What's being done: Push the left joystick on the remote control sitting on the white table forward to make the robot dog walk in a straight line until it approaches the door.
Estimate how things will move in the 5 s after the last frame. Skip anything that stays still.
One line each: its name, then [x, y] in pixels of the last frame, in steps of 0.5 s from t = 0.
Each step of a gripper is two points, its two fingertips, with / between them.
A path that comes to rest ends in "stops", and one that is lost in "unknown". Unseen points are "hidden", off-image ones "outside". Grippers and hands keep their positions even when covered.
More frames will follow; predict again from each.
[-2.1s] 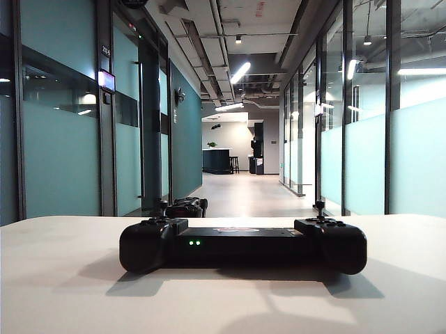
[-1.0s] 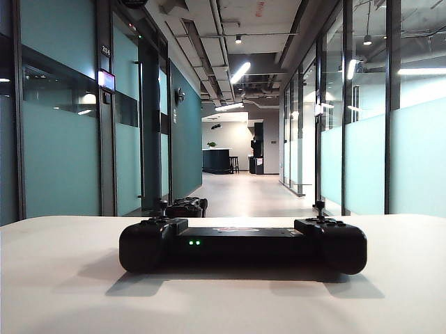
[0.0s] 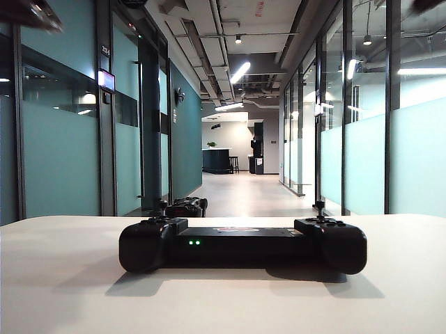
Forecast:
robot's left gripper: [60, 28]/[60, 28] [91, 37]/[91, 37] [91, 37]/[91, 37] [94, 35]/[94, 35] [94, 35]/[94, 35] [94, 35]/[94, 35] [94, 35]/[94, 35] [135, 104]/[135, 104] [150, 178]/[150, 178] [179, 181]/[179, 181] [173, 163]/[173, 163]
robot's right gripper: [420, 7]/[421, 7] [349, 89]/[349, 89] [296, 152]/[365, 172] [305, 185]/[366, 194] [313, 223]/[372, 227] [306, 260]/[364, 261] [317, 263]/[354, 263] stops

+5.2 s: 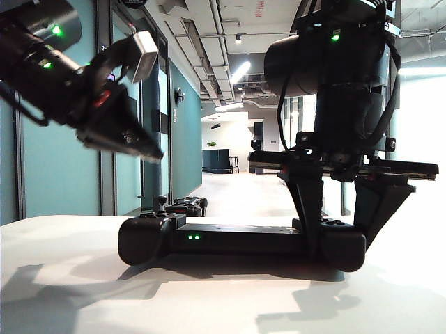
black robot dog: [185, 215] [185, 215] [185, 215] [185, 215] [185, 215] [185, 215] [186, 215] [188, 213] [192, 209] [197, 204] [203, 201]
robot's left gripper: [165, 161]/[165, 161] [165, 191]/[165, 191] [167, 199]/[167, 199] [169, 201]/[169, 201] [174, 207]/[174, 207] [176, 210]/[176, 210] [181, 212]/[181, 212] stops

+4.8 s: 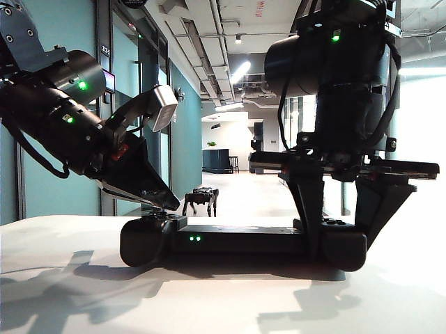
black remote control: [243, 241] [243, 241] [243, 241] [243, 241] [243, 241] [234, 240] [227, 240] stops
black robot dog: [201, 202] [206, 199] [213, 195] [219, 192] [223, 189] stops
robot's left gripper: [181, 212]/[181, 212] [180, 213]/[180, 213] [180, 213]/[180, 213] [181, 212]/[181, 212] [172, 130]/[172, 130] outside outside outside [36, 31]/[36, 31] [6, 29]/[6, 29] outside
robot's right gripper: [315, 261]/[354, 263] [315, 261]/[355, 263] [315, 261]/[355, 263] [315, 261]/[354, 263] [315, 261]/[354, 263] [297, 253]/[342, 256] [295, 181]/[332, 184] [337, 55]/[338, 55] [349, 20]/[349, 20] stops

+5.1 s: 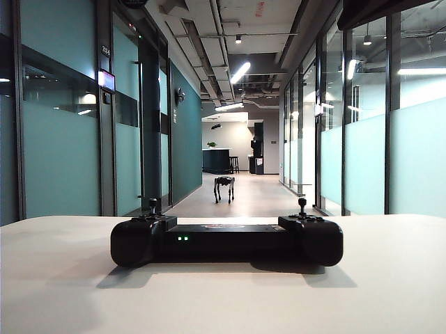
robot's right gripper: [349, 20]/[349, 20] [349, 21]/[350, 21] [349, 21]/[350, 21] [349, 21]/[350, 21] [445, 26]/[445, 26] outside outside outside outside outside outside

